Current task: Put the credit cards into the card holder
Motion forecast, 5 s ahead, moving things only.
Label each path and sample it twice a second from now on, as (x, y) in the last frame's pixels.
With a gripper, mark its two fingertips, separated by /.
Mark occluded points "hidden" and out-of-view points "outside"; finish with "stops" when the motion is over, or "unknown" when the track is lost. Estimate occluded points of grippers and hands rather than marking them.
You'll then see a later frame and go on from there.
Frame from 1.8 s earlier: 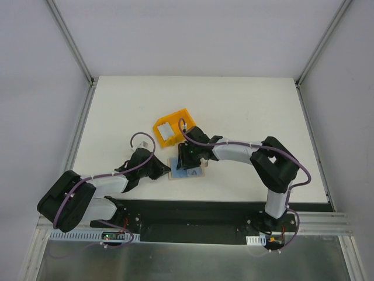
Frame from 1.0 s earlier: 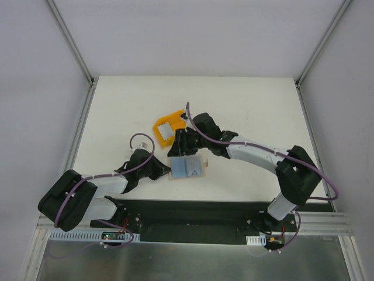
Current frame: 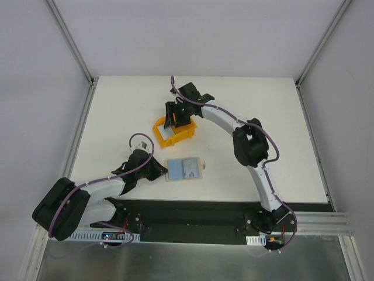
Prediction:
grey credit card with black stripe: (165, 131) (164, 131) (164, 132) (163, 132) (169, 129) (176, 123) (185, 120) (187, 141) (189, 163) (188, 168) (189, 168)
robot's right gripper: (166, 127)/(176, 126) (166, 132)/(174, 131) (166, 132)/(171, 132) (168, 132)/(170, 131) (170, 130)/(171, 129) (178, 126)/(178, 126) (187, 119)/(187, 119) (190, 158)/(190, 158) (188, 165)/(188, 165) (189, 168)/(189, 168) (189, 168)/(189, 168)

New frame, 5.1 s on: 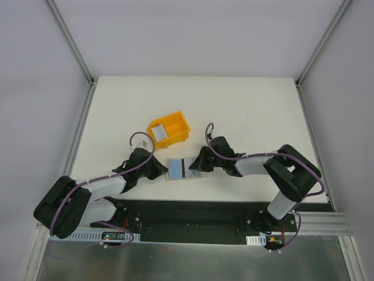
grey credit card with black stripe: (189, 167) (186, 167) (183, 168) (181, 168) (178, 169) (177, 169) (177, 169) (177, 169) (178, 169) (179, 168) (181, 167)
robot's right gripper: (190, 167)/(190, 167) (188, 168)/(188, 168) (186, 168)/(186, 168) (182, 168)/(185, 169) (179, 169)/(183, 169) (181, 169)/(182, 170) (175, 171)/(181, 169) (172, 170)/(183, 168) (170, 171)/(181, 168) (174, 169)/(179, 168) (180, 168)/(187, 167)

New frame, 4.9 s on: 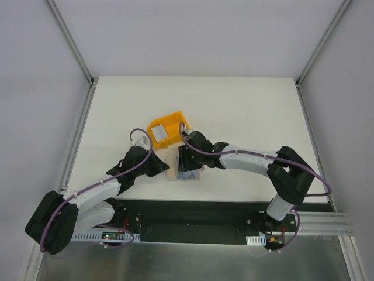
robot's right gripper: (180, 169)/(186, 167) (188, 167)/(195, 166) (185, 170)/(194, 168) (184, 170)/(195, 168) (185, 169)/(196, 167) (185, 171)/(196, 169) (174, 170)/(184, 169) (163, 168)/(171, 167) (179, 161)/(185, 161) (187, 169)/(190, 169) (186, 169)/(189, 169)

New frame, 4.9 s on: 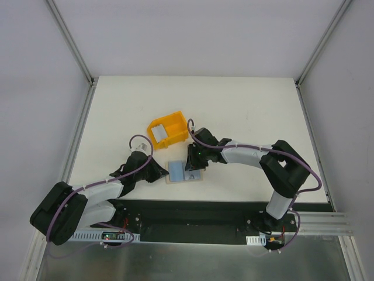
beige card holder with blue sleeves: (185, 172) (184, 171) (182, 169) (179, 168) stops
grey credit card with black stripe: (160, 133) (160, 133) (160, 133) (160, 133) (160, 133) (159, 133) (162, 131) (169, 123) (178, 127) (181, 142) (184, 158)
robot's right gripper: (186, 169)/(189, 169) (180, 162)/(187, 161) (161, 127)/(172, 126) (157, 130)/(168, 130) (157, 133)/(169, 133) (160, 134)/(166, 133) (162, 132)/(164, 132) (169, 124)/(169, 124) (185, 130)/(185, 130) (186, 162)/(186, 162) (187, 168)/(187, 168)

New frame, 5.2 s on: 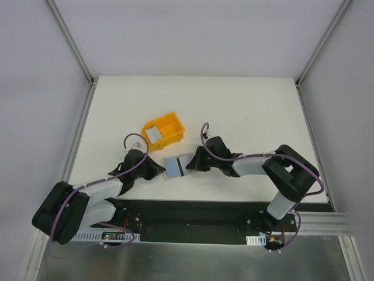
grey credit card with black stripe: (185, 164) (187, 162) (185, 163) (184, 164) (184, 164) (184, 164) (183, 165) (180, 166) (179, 167) (178, 167) (175, 168)
robot's right gripper: (187, 167)/(187, 167) (188, 162)/(188, 162) (184, 165)/(184, 165) (185, 166)/(185, 166) (186, 165)/(186, 165) (184, 166)/(184, 166) (185, 167)/(185, 167) (180, 168)/(180, 168) (180, 164)/(186, 165) (178, 165)/(181, 165) (174, 166)/(178, 166)

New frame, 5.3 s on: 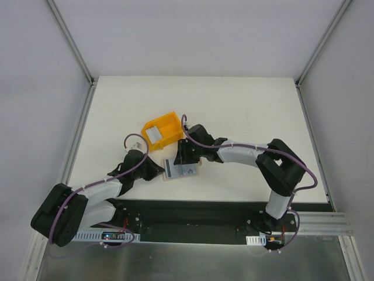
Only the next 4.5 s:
grey credit card with black stripe: (174, 168) (173, 168) (173, 168) (175, 165) (180, 163) (184, 165) (185, 168) (182, 168) hidden hidden
robot's left gripper: (164, 169)/(164, 169) (163, 170)/(163, 170) (164, 169)/(164, 169) (166, 164)/(166, 163) (182, 161)/(182, 161) (168, 168)/(168, 168) (166, 170)/(167, 170) stops
robot's right gripper: (175, 163)/(181, 163) (181, 163)/(187, 162) (195, 162)/(200, 162) (197, 162)/(200, 162) (198, 163)/(201, 163) (192, 161)/(196, 161) (191, 166)/(195, 166) (187, 165)/(189, 165) (177, 167)/(180, 166) (171, 167)/(175, 167)

